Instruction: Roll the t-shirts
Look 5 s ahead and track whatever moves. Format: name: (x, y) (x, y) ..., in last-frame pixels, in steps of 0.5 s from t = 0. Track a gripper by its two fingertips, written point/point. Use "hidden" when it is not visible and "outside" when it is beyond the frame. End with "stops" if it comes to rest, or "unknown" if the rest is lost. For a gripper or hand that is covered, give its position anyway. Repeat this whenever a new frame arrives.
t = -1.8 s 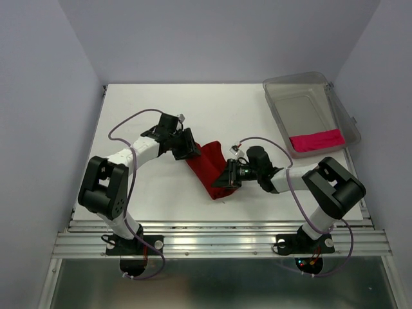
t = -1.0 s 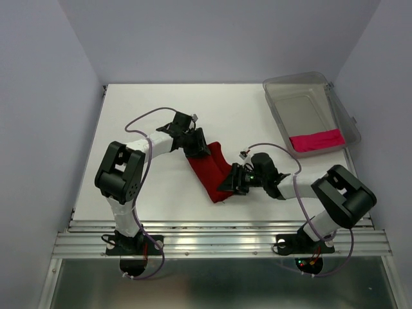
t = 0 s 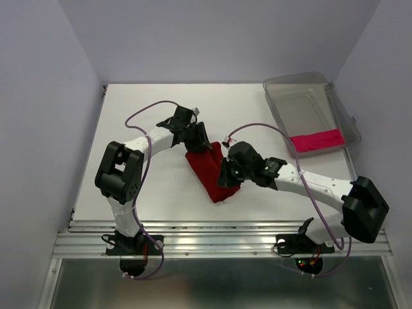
dark red t-shirt: (212, 171) (214, 171) (213, 171) (213, 171) (213, 171) (213, 171) (212, 170) (205, 171) (202, 173) stops
robot's left gripper: (204, 150)/(212, 148) (205, 150)/(212, 148) (204, 147)/(211, 145) (201, 158)/(208, 156) (198, 140)/(206, 138) (178, 140)/(186, 136) (178, 151)/(188, 146) (176, 153)/(188, 148) (178, 155)/(189, 149) (184, 156)/(195, 152) (187, 159)/(198, 154)
robot's right gripper: (216, 183)/(217, 183) (226, 186)/(226, 186) (225, 178)/(225, 178) (223, 183)/(223, 183) (214, 175)/(224, 172) (209, 195)/(223, 186) (215, 191)/(218, 188) (207, 194)/(210, 192) (207, 193)/(210, 192) (209, 193)/(212, 192) (213, 191)/(215, 191)

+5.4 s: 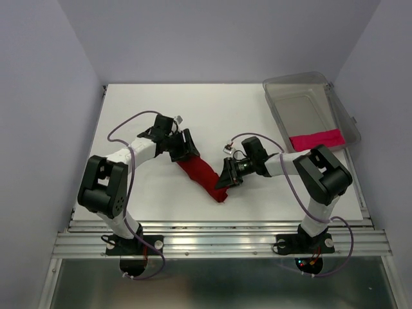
dark red t-shirt: (203, 176) (206, 176) (210, 174) (210, 174) (210, 174) (210, 173) (210, 173) (213, 176) (216, 177) stops
robot's left gripper: (189, 159)/(199, 154) (191, 158)/(201, 154) (193, 158)/(204, 154) (194, 158)/(204, 154) (194, 159)/(204, 155) (193, 147)/(204, 143) (195, 152)/(205, 148) (192, 165)/(200, 162) (184, 158)/(193, 155) (192, 181)/(194, 181) (195, 178)/(196, 177)
robot's right gripper: (215, 188)/(217, 189) (219, 184)/(227, 184) (229, 171)/(241, 170) (220, 174)/(220, 174) (227, 180)/(227, 180) (227, 181)/(227, 181) (227, 181)/(227, 181) (232, 177)/(232, 177) (234, 168)/(235, 168) (234, 166)/(235, 166) (239, 170)/(240, 170)

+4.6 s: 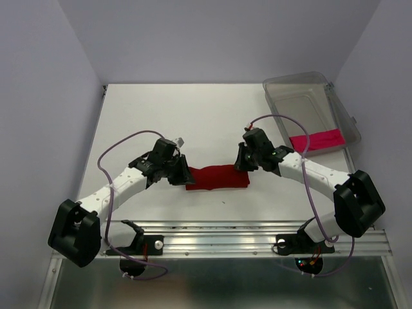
robot's left gripper: (193, 182)/(195, 181) (197, 174)/(198, 174) (197, 173)/(198, 173) (188, 161)/(189, 161) (197, 166)/(199, 165) (197, 168)/(200, 167) (178, 165)/(190, 159) (178, 171)/(192, 165) stops
robot's right gripper: (235, 166)/(236, 166) (239, 171)/(240, 171) (238, 170)/(239, 170) (244, 168)/(244, 169) (244, 170)/(245, 170) (245, 169)/(250, 170) (245, 173)/(261, 178) (240, 175)/(253, 184) (238, 169)/(251, 178) (234, 170)/(247, 180) (238, 174)/(239, 175)

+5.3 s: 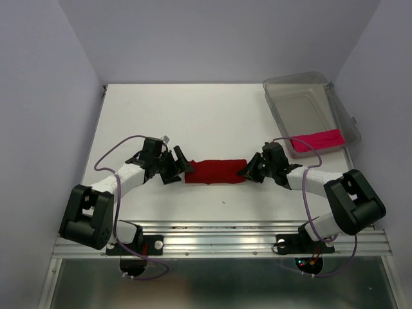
dark red t-shirt: (216, 172) (216, 172) (216, 171) (214, 171) (210, 170) (205, 170) (202, 169) (200, 169) (199, 169) (197, 169) (195, 169)
clear plastic bin: (311, 114) (311, 114) (311, 114) (310, 114) (307, 116) (303, 117) (293, 120) (281, 123) stops
rolled pink t-shirt: (317, 140) (317, 140) (317, 140) (316, 141) (310, 142) (305, 143) (290, 146) (274, 149) stops
robot's left gripper: (181, 178)/(194, 170) (187, 178)/(198, 170) (193, 173)/(195, 172) (190, 173)/(193, 172) (183, 172)/(186, 171) (179, 171)/(182, 170) (178, 170)/(180, 169) (175, 170)/(178, 168) (174, 171)/(177, 170) (170, 166)/(173, 166) (170, 167)/(173, 166)
robot's right gripper: (238, 174)/(239, 175) (238, 174)/(239, 175) (237, 173)/(240, 175) (249, 140)/(266, 145) (276, 130)/(296, 136) (263, 132)/(282, 136) (238, 134)/(256, 137) (225, 138)/(243, 139) (230, 142)/(249, 145) (220, 163)/(236, 171) (212, 166)/(226, 175)

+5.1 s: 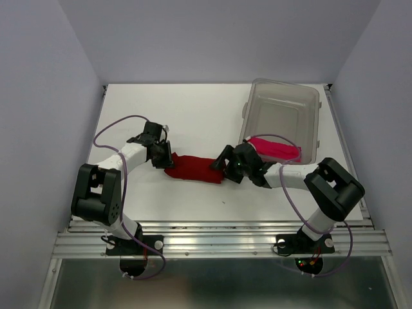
dark red t-shirt: (194, 169) (194, 169) (194, 169) (193, 168) (201, 158) (228, 124) (259, 114) (274, 125) (276, 132) stops
robot's left gripper: (170, 167)/(173, 166) (170, 167)/(173, 166) (170, 167)/(173, 166) (170, 166)/(173, 166) (171, 157)/(174, 157) (190, 118)/(193, 117) (239, 108)/(242, 108) (254, 120)/(257, 120) (254, 126)/(257, 127) (254, 126)/(259, 127) (248, 120)/(262, 123)
robot's right gripper: (210, 165)/(224, 175) (209, 167)/(220, 175) (209, 169)/(223, 177) (212, 170)/(213, 171) (216, 162)/(217, 163) (242, 122)/(243, 123) (286, 117)/(288, 118) (299, 129)/(301, 130) (296, 137)/(298, 138) (295, 136)/(300, 140) (294, 131)/(306, 138)

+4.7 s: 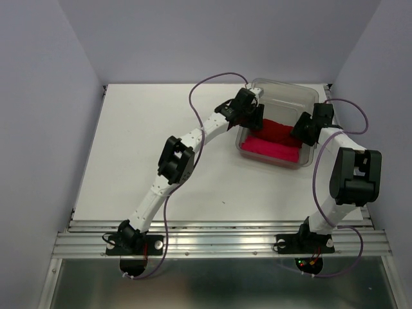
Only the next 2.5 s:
robot's left gripper: (253, 125)/(262, 126) (247, 116)/(261, 118) (256, 120)/(267, 122) (257, 131)/(266, 133) (258, 104)/(272, 107) (239, 103)/(255, 106)
robot's right gripper: (293, 134)/(303, 140) (296, 128)/(309, 136) (300, 130)/(302, 131) (296, 131)/(301, 134) (308, 109)/(327, 122) (322, 126)/(340, 142)

